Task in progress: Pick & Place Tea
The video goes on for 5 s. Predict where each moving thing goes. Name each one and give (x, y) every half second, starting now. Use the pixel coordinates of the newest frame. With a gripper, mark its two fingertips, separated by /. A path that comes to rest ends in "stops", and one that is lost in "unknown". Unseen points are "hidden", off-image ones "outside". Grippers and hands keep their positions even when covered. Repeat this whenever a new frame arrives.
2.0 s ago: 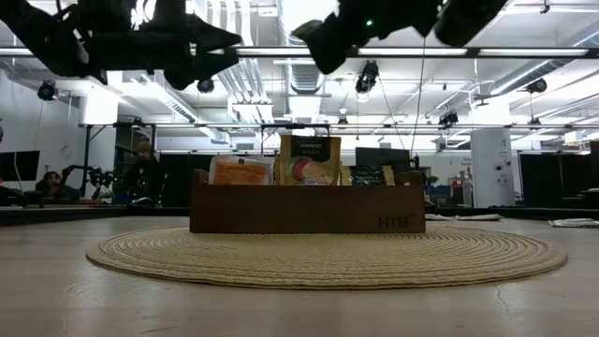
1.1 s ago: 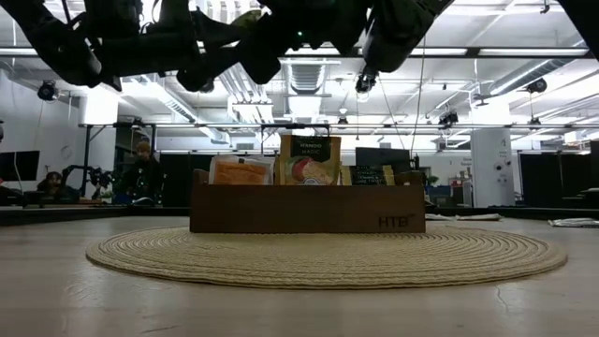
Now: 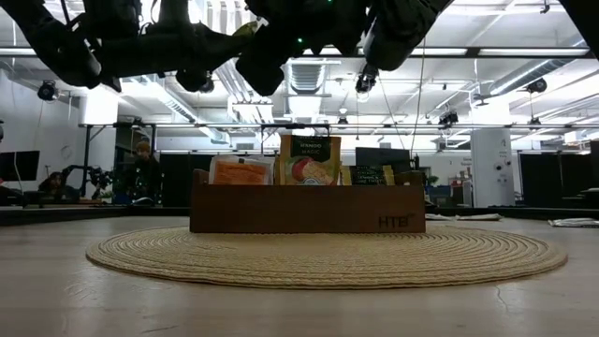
yellow-green tea packet: (247, 35) (255, 56) (256, 112) (270, 108) (281, 104) (282, 102) (284, 92) (295, 53) (309, 9) (302, 13) (296, 17)
robot's left gripper: (248, 44)/(248, 44) (250, 60)/(250, 60) (248, 112)/(248, 112) (258, 98)/(258, 98) (274, 102)/(274, 102) (275, 100)/(275, 100) (276, 99)/(275, 97) (261, 57)/(260, 49) (249, 3)/outside (280, 5)/outside outside
robot's right gripper: (257, 44)/(259, 41) (271, 43)/(285, 25) (282, 35)/(285, 42) (278, 66)/(279, 71) (282, 85)/(283, 88) (286, 93)/(286, 93) (286, 93)/(286, 93) (298, 32)/(298, 32) (321, 3)/(321, 3) (299, 6)/(299, 6) (298, 6)/(298, 6)

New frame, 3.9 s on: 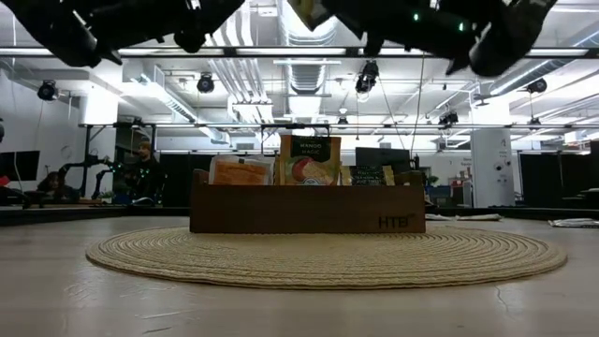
yellow-green tea packet: (310, 8) (303, 12) (297, 16) (291, 29) (285, 78) (283, 88) (292, 92) (352, 122) (367, 146) (372, 168) (372, 186)
robot's left gripper: outside (279, 3)/outside outside (285, 9)/(285, 9) (286, 65)/(286, 65) (285, 70)/(285, 70) (286, 68)/(286, 67) (279, 80)/(280, 74) (284, 79)/(286, 73) (285, 76)/(288, 70) (280, 90)/(282, 85)
robot's right gripper: (321, 0)/(321, 0) (299, 7)/(299, 8) (299, 6)/(299, 6) (289, 27)/(291, 32) (301, 67)/(303, 78) (288, 74)/(289, 78) (293, 81)/(293, 81) (359, 111)/(359, 111) (374, 147)/(374, 147) (379, 168)/(379, 168) (379, 148)/(372, 154)

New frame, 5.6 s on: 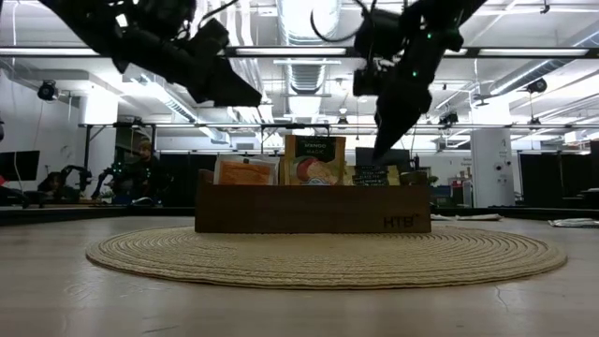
yellow-green tea packet: hidden hidden hidden hidden hidden hidden hidden hidden (310, 138) (292, 97) (250, 29)
robot's left gripper: (260, 105)/(262, 100) (240, 99)/(243, 94) (242, 94)/(244, 88) (242, 94)/(244, 88) (241, 95)/(244, 89) (241, 95)/(244, 89) (241, 95)/(244, 89) (241, 95)/(244, 89) (241, 96)/(245, 88) (247, 76)/(245, 58) (250, 18)/outside
robot's right gripper: (375, 158)/(374, 159) (344, 172)/(352, 178) (325, 203)/(330, 206) (336, 222)/(339, 222) (337, 202)/(337, 202) (340, 194)/(340, 196) (339, 214)/(336, 214) (341, 231)/(341, 230) (319, 160)/(319, 160) (307, 80)/(307, 80) (271, 5)/(271, 4)

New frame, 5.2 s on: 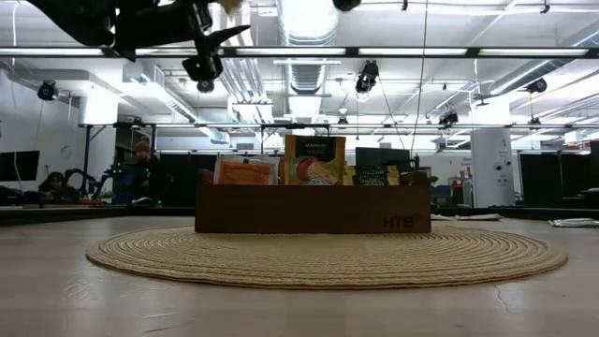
yellow-green tea packet: (229, 2) hidden hidden hidden (261, 21) (263, 20) (264, 31) (272, 46) (277, 49) (338, 87) (380, 126)
robot's left gripper: (249, 25)/outside (251, 8)/outside outside outside (255, 10)/(255, 9) (264, 27)/(264, 27) (264, 38)/(264, 37) (272, 55)/(272, 55) (273, 56)/(273, 54) (269, 62)/(273, 53) (266, 68)/(271, 59)
robot's right gripper: outside outside outside outside outside (291, 13)/(292, 31) (264, 29)/(267, 44) (269, 38)/(269, 41) (274, 46)/(274, 46) (334, 82)/(334, 82) (378, 117)/(378, 117)

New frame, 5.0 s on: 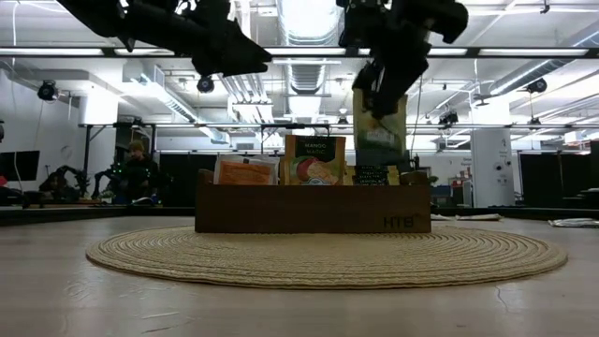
yellow-green tea packet: (380, 126) (388, 168) (400, 183) (393, 182) (394, 188) stops
wooden tea organizer box: (313, 206) (321, 206) (335, 206) stops
robot's left gripper: (266, 68)/(271, 59) (266, 69)/(271, 60) (266, 68)/(272, 58) (266, 71)/(271, 61) (264, 79)/(269, 70) (257, 99)/(262, 91) (255, 104)/(259, 97) (255, 104)/(259, 96) (255, 98)/(263, 88) (258, 65)/(267, 53) (278, 57)/(286, 44)
robot's right gripper: (378, 117)/(378, 117) (386, 165)/(386, 165) (397, 184)/(397, 184) (391, 165)/(386, 168) (382, 134)/(371, 139) (368, 162)/(369, 162) (368, 200)/(375, 202) (365, 223)/(368, 223) (339, 170)/(339, 170) (324, 62)/(324, 62) (314, 57)/(315, 57)

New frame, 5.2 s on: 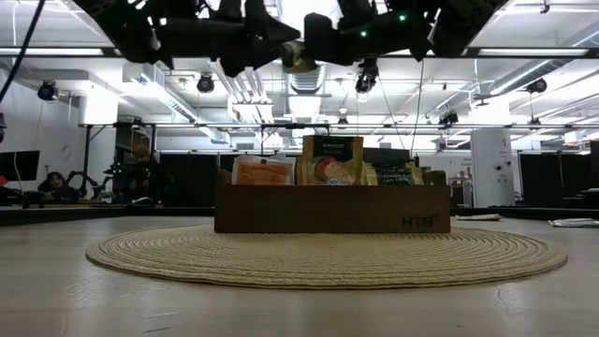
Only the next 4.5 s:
yellow-green tea packet: (299, 57) (290, 62) (269, 84) (265, 91) (268, 82) (275, 78) (286, 44) (296, 10) (289, 8) (275, 39)
robot's left gripper: (290, 51)/(298, 37) (294, 51)/(294, 51) (267, 83)/(267, 83) (273, 82)/(273, 82) (275, 76)/(275, 76) (271, 72)/(269, 70) (262, 20)/(266, 9) (278, 2)/outside outside (292, 21)/(292, 21)
robot's right gripper: (304, 54)/(304, 54) (300, 55)/(301, 55) (285, 53)/(288, 58) (281, 86)/(283, 88) (283, 87)/(283, 87) (291, 83)/(291, 83) (319, 13)/(319, 13) (313, 9)/(313, 9) (291, 16)/(291, 16) (286, 38)/(287, 47)

